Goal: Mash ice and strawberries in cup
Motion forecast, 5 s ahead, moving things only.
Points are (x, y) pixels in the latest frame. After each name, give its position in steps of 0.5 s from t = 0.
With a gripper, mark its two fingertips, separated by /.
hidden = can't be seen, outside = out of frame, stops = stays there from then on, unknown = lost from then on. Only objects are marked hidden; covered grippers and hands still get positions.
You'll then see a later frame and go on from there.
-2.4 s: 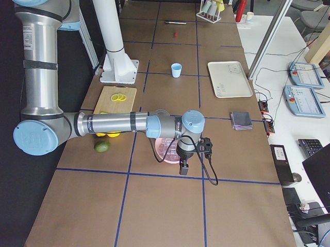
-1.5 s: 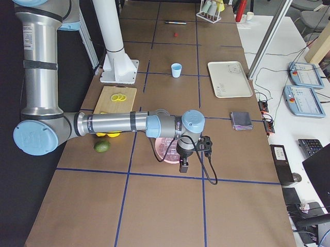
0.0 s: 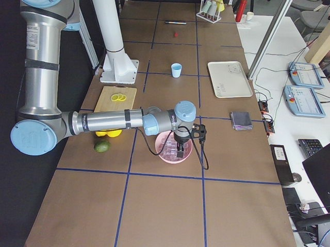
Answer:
clear ice cube: (166, 144) (166, 144) (166, 144) (166, 144) (167, 142) (167, 140) (168, 139) hidden hidden hidden (175, 65)
robot's right gripper: (180, 139)/(179, 154) (178, 136)/(174, 151) (174, 132)/(169, 146) (171, 133)/(167, 146) (171, 135)/(167, 147) (170, 139)/(169, 144) (172, 129)/(171, 132) (177, 100)/(177, 103) (178, 73)/(177, 76) (177, 65)/(176, 67) (177, 63)/(177, 66)

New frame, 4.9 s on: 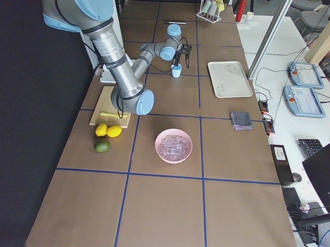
clear ice cube: (174, 152) (174, 152) (174, 152) (174, 152) (174, 152) (174, 152) (174, 152) (174, 152) (174, 151) (177, 124) (179, 94)
robot's right gripper: (178, 63)/(177, 66) (178, 61)/(175, 67) (185, 68)/(182, 79) (187, 105)/(188, 118) (180, 131)/(181, 146) (175, 137)/(176, 151) (173, 140)/(173, 153) (173, 144)/(173, 156) (173, 149)/(173, 153) (175, 132)/(175, 135) (180, 88)/(179, 91)

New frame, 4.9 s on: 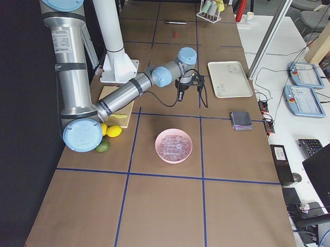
clear ice cube: (180, 100) (176, 73) hidden hidden hidden hidden hidden hidden hidden hidden hidden
robot's right gripper: (180, 99)/(179, 102) (176, 65)/(175, 67) (177, 60)/(176, 63) (177, 63)/(176, 66) (180, 63)/(176, 71) (184, 82)/(181, 93) (182, 112)/(182, 125) (179, 133)/(178, 146) (179, 140)/(178, 153) stops

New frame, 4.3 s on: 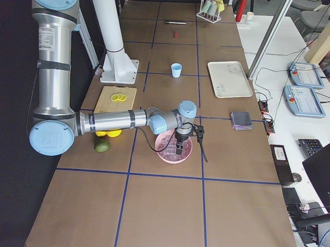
clear ice cube: (179, 152) (180, 150) (181, 147) (180, 131) (179, 101) (179, 85) (179, 72) (179, 63) hidden hidden hidden
robot's right gripper: (179, 141)/(178, 153) (179, 141)/(178, 152) (179, 144)/(179, 149) (181, 135)/(181, 139) (179, 102)/(179, 105) (178, 72)/(177, 74) (180, 63)/(179, 65) (181, 63)/(179, 65) (180, 63)/(178, 65) (179, 61)/(176, 68) (176, 62)/(171, 71)

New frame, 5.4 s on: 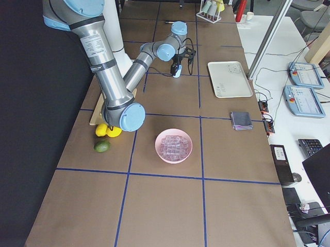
robot's left gripper: (177, 8)/(176, 12) (177, 20)/(176, 23) (174, 30)/(174, 34) (174, 34)/(174, 38) (173, 35)/(173, 39) (173, 37)/(173, 39) (177, 39)/(177, 40) (179, 51)/(180, 52) (176, 59)/(177, 60) (179, 62)/(179, 63) (178, 61)/(180, 63)
robot's right gripper: (179, 64)/(174, 74) (176, 82)/(174, 93) (176, 93)/(175, 105) stops

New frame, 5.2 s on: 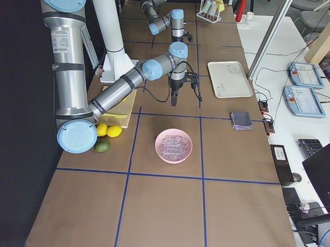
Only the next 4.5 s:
robot's left gripper: (177, 59)/(179, 62) (177, 44)/(179, 46) (179, 22)/(178, 24) (177, 16)/(177, 20) (175, 19)/(176, 23) (175, 20)/(176, 23) (175, 22)/(175, 25) (173, 24)/(173, 27) stops
robot's right gripper: (175, 93)/(174, 105) (175, 98)/(174, 111) (177, 110)/(178, 123) (178, 112)/(179, 126) (178, 111)/(179, 125) stops

